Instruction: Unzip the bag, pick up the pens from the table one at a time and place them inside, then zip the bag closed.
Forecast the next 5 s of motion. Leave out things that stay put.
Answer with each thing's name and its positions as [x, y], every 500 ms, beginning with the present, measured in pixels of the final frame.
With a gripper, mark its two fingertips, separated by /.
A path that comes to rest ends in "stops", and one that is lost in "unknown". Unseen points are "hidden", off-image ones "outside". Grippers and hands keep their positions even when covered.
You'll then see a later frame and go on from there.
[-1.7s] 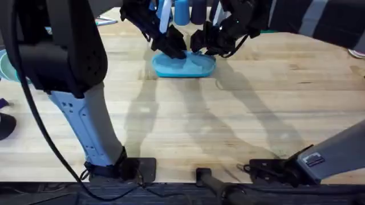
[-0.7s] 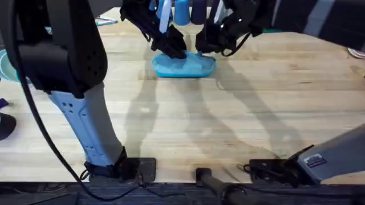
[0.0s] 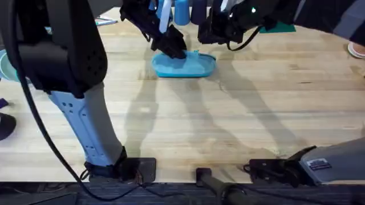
robot's right gripper: [202, 40]/[203, 40] [190, 36]/[214, 43] [190, 37]/[215, 43] [190, 43]/[215, 45] [190, 47]/[214, 48] [190, 51]/[209, 53] [192, 52]/[203, 53] [197, 51]/[197, 51] [197, 51]/[197, 51] [197, 50]/[197, 50] [197, 48]/[197, 48]

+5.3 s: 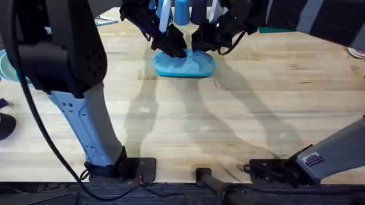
light blue zippered pencil bag: [184, 63] [190, 63] [190, 63] [192, 62] [197, 60] [197, 61] [197, 61] [193, 64] stops
robot's left gripper: [188, 54]/[188, 54] [192, 54]/[192, 54] [193, 53]/[193, 53] [194, 53]/[194, 53] [197, 51]/[197, 51] [197, 52]/[197, 52] [198, 52]/[198, 52] [193, 54]/[193, 54] [189, 53]/[189, 53] stops
robot's right gripper: [197, 47]/[197, 47] [205, 48]/[205, 48] [206, 48]/[206, 48] [208, 46]/[208, 46] [216, 40]/[216, 40] [219, 39]/[219, 39] [225, 41]/[225, 41] [257, 40]/[257, 40] [268, 41]/[268, 41] [258, 18]/[281, 33] [233, 24]/[255, 30]

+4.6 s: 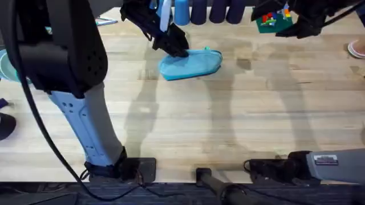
robot's right gripper: [255, 18]/[277, 32] [231, 24]/[254, 30] [218, 28]/[241, 32] [202, 32]/[226, 30] [202, 35]/[226, 36] [200, 41]/[223, 44] [197, 46]/[217, 48] [205, 47]/[209, 48] [207, 47]/[207, 47] [207, 47]/[207, 47] [214, 43]/[214, 43]

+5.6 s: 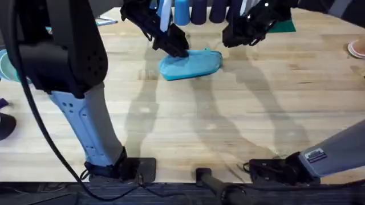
robot's right gripper: [228, 44]/[229, 44] [219, 32]/[245, 35] [219, 14]/[248, 19] [205, 27]/[229, 32] [203, 38]/[226, 43] [200, 42]/[222, 47] [196, 47]/[217, 50] [201, 50]/[213, 51] [207, 51]/[209, 51] stops

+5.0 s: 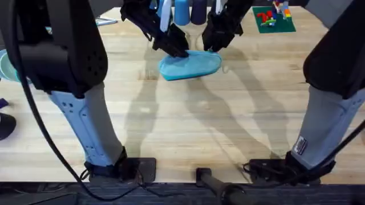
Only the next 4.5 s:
robot's left gripper: [189, 53]/[189, 53] [189, 53]/[189, 53] [190, 53]/[189, 53] [190, 53]/[190, 53] [191, 53]/[191, 53] [191, 53]/[191, 53] [191, 53]/[191, 53] [191, 53]/[191, 53] [191, 53]/[191, 53] [185, 48]/[184, 66]
robot's right gripper: [208, 51]/[208, 51] [210, 44]/[210, 44] [216, 49]/[216, 49] [224, 50]/[224, 50] [234, 48]/[234, 48] [234, 53]/[235, 53] [231, 64]/[231, 64] [231, 62]/[246, 62] [240, 41]/[269, 39] [258, 27]/[291, 26]

